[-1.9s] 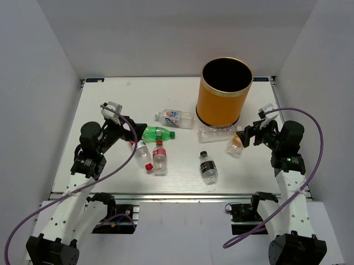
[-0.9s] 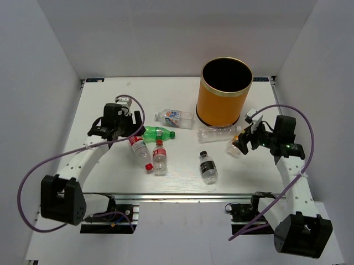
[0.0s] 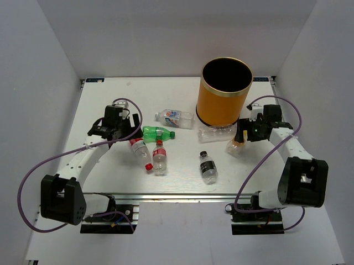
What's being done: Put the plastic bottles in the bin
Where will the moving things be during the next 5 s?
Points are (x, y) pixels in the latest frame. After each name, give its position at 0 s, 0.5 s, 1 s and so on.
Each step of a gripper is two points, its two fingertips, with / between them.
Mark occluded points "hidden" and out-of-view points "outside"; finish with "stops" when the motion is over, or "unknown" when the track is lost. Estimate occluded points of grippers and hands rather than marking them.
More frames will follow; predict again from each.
small yellow-capped bottle: (236, 144) (240, 145) (242, 143) (242, 115) (237, 72) hidden hidden hidden hidden hidden hidden
clear unlabelled bottle: (218, 134) (218, 134) (207, 135) stops
robot's left gripper: (125, 137)/(142, 134) (127, 136)/(144, 134) (147, 129)/(160, 132) (182, 153)/(195, 160) (192, 159)/(210, 165) (197, 163)/(214, 167) (196, 168)/(209, 172) (216, 123)/(231, 128) (220, 67)/(237, 70) (205, 69)/(224, 71) (149, 99)/(172, 101)
robot's right gripper: (235, 139)/(250, 137) (232, 144)/(248, 144) (239, 149)/(248, 148) (240, 124)/(249, 118) (235, 69)/(245, 64) (226, 79)/(240, 72) (244, 92)/(245, 91) (246, 135)/(246, 135) (238, 148)/(238, 148) (231, 157)/(240, 143) (221, 161)/(221, 142)

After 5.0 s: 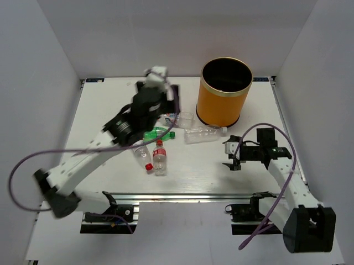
clear unlabelled bottle: (205, 134) (205, 134) (206, 134) (204, 135) (204, 96) (214, 79) hidden hidden hidden hidden hidden
tall red-and-white-label bottle: (140, 149) (140, 149) (140, 149) (140, 149) (140, 149) (140, 149) (139, 151) (139, 151) (152, 116) (182, 81) (214, 59)
robot's left gripper: (156, 94)/(179, 96) (123, 141)/(144, 142) (125, 143)/(145, 145) (126, 148)/(146, 148) (128, 153)/(147, 152) (128, 153)/(146, 150) (127, 157)/(145, 154) (130, 157)/(143, 154) (140, 137)/(149, 136) (191, 87)/(198, 90) (215, 57)/(222, 61)
robot's right gripper: (222, 162)/(223, 143) (200, 140)/(198, 122) (201, 140)/(199, 126) (200, 145)/(198, 137) (196, 102)/(199, 89) (207, 66)/(215, 55) (213, 83)/(225, 67) (216, 130)/(224, 111) (221, 138)/(221, 138) (220, 147)/(220, 147) (222, 151)/(222, 151)

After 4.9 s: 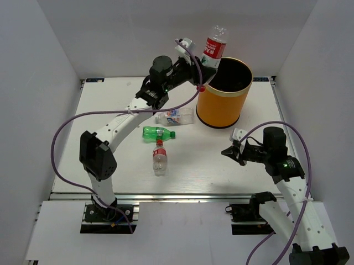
tall red-and-white-label bottle: (212, 57) (222, 64) (224, 77) (222, 84) (222, 84) (222, 84) (222, 84) hidden hidden (219, 84) (215, 85)
small red-label cola bottle: (160, 158) (160, 158) (160, 158) (160, 158) (160, 158) (160, 157) (161, 158) (192, 108) (214, 71) (222, 56) hidden
robot's left gripper: (209, 66)/(216, 70) (225, 57)/(231, 60) (210, 62)/(226, 67) (118, 108)/(140, 115) (120, 132)/(139, 139) (119, 132)/(139, 140) (124, 133)/(144, 138) (129, 142)/(148, 137) (141, 134)/(158, 141) (149, 128)/(161, 141) (158, 119)/(165, 135)
robot's right gripper: (221, 152)/(221, 152) (221, 151)/(221, 150) (214, 156)/(218, 146) (177, 156)/(182, 146) (161, 161)/(173, 154) (152, 160)/(166, 154) (157, 161)/(164, 155) (186, 121)/(194, 114) (213, 65)/(224, 60) (218, 66)/(235, 59) (222, 96)/(238, 85)

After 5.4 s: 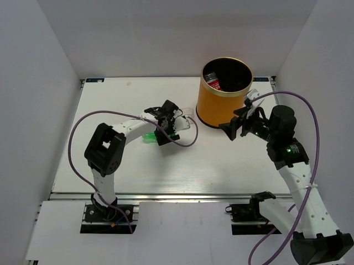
green bottle: (158, 135) (158, 137) (173, 112) (196, 78) (214, 63) (222, 80) (226, 86) (223, 85) (223, 85) (223, 85) hidden
clear blue-label bottle: (175, 116) (175, 116) (175, 116) (175, 116) (175, 116) (175, 116) (175, 116) (175, 116) (176, 117) (181, 104) (192, 75)
robot's left gripper: (157, 127)/(162, 142) (155, 133)/(158, 144) (164, 119)/(169, 131) (193, 73)/(202, 86) (218, 56)/(226, 65) (213, 61)/(225, 70) (133, 88)/(154, 95) (117, 128)/(137, 134) stops
robot's right gripper: (219, 124)/(233, 111) (219, 131)/(233, 118) (229, 127)/(229, 127) (238, 125)/(238, 125) (241, 125)/(241, 125) (226, 137)/(242, 123) (196, 140)/(197, 122) (176, 125)/(175, 109) (179, 123)/(176, 109) (180, 127)/(178, 120) (188, 79)/(195, 65)

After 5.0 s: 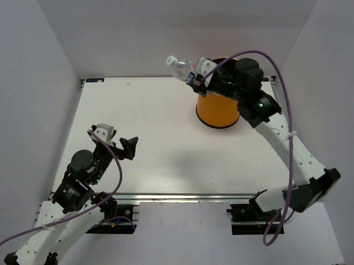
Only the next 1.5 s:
clear blue-label bottle: (191, 76) (216, 68) (222, 73) (225, 76)
robot's right gripper: (186, 82)/(193, 67) (213, 74)/(223, 64) (215, 77)/(231, 64) unknown

